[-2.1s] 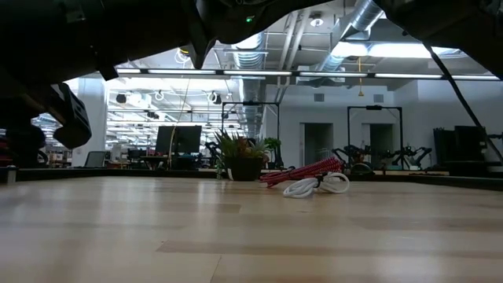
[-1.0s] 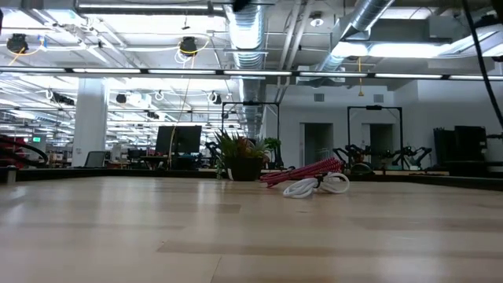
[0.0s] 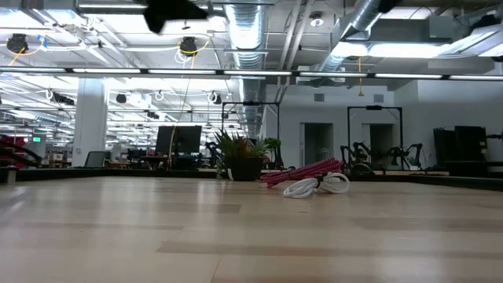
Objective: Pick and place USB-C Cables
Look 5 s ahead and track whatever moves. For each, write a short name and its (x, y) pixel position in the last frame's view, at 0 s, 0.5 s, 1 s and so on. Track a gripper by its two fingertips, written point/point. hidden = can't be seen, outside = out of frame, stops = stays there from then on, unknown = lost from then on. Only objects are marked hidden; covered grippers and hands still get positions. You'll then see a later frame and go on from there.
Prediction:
red braided cable bundle: (302, 172) (302, 172) (302, 173) (299, 173) (286, 161) (268, 95) (248, 26) hidden hidden hidden hidden
white coiled cable: (316, 185) (316, 185) (318, 185) (322, 185) (327, 184) stops
robot's left gripper: (210, 18)/outside (282, 96)/(283, 91) (311, 157)/(304, 168) (291, 182)/(289, 188) (279, 188)/(279, 188) (276, 114)/(276, 114) (216, 2)/(216, 1) outside outside outside outside
robot's right gripper: outside/(382, 16) outside/(382, 19) outside/(379, 6) outside/(382, 1) outside outside outside outside outside outside outside

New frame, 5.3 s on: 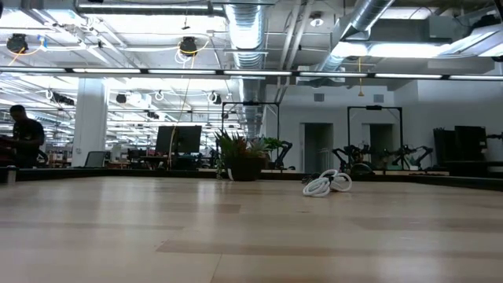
robot's left gripper: outside outside outside outside outside (119, 3)/outside outside outside outside outside outside

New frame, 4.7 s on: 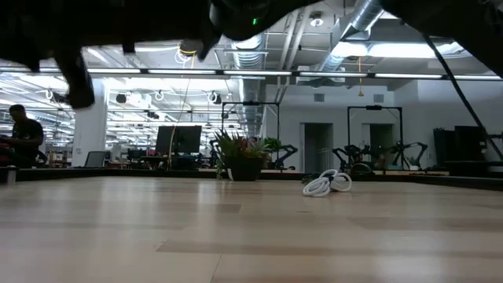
robot's right gripper: outside outside outside outside outside outside outside outside/(50, 68) (31, 97)/(80, 113) (2, 132)/(62, 141) outside

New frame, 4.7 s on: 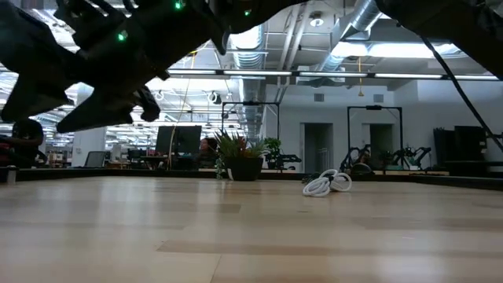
robot's left gripper: outside outside outside outside outside (113, 28)/(110, 11) (116, 47)/(115, 32) (123, 34)/(122, 17) (162, 44)/(166, 28) (207, 52)/(213, 35) (278, 93)/(291, 86)
robot's right gripper: outside/(55, 129) outside outside outside (374, 23)/(377, 37) (333, 128)/(346, 136) (320, 170)/(340, 166) (318, 101)/(336, 110) (333, 73)/(348, 89) (343, 67)/(359, 88) (409, 60)/(424, 88)

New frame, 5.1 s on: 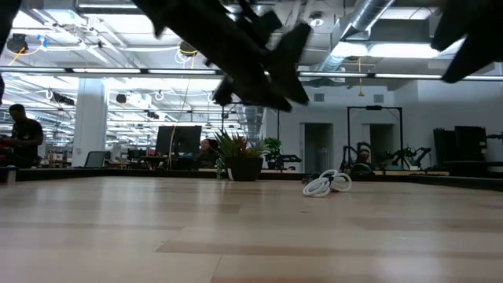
white coiled cable: (327, 184) (327, 184) (319, 185) (275, 100) (240, 33) hidden hidden hidden hidden hidden hidden
robot's left gripper: (291, 106)/(305, 101) (328, 176)/(357, 176) (314, 199)/(327, 200) (319, 157)/(320, 157) (237, 7)/(238, 5) outside outside outside outside outside outside
robot's right gripper: (428, 56)/(443, 86) (474, 19)/(481, 65) (465, 17)/(472, 62) (452, 16)/(461, 60) outside/(399, 27) outside outside outside outside outside outside

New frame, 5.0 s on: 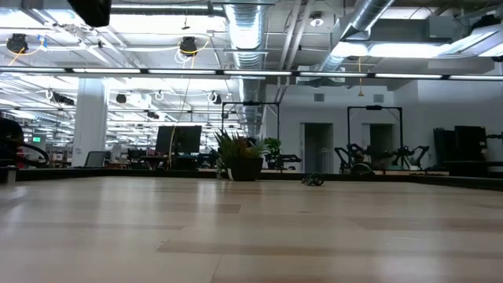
robot's left gripper: outside outside outside outside outside outside outside outside (197, 47)/(202, 25) (273, 84)/(289, 74) (305, 149)/(324, 149)

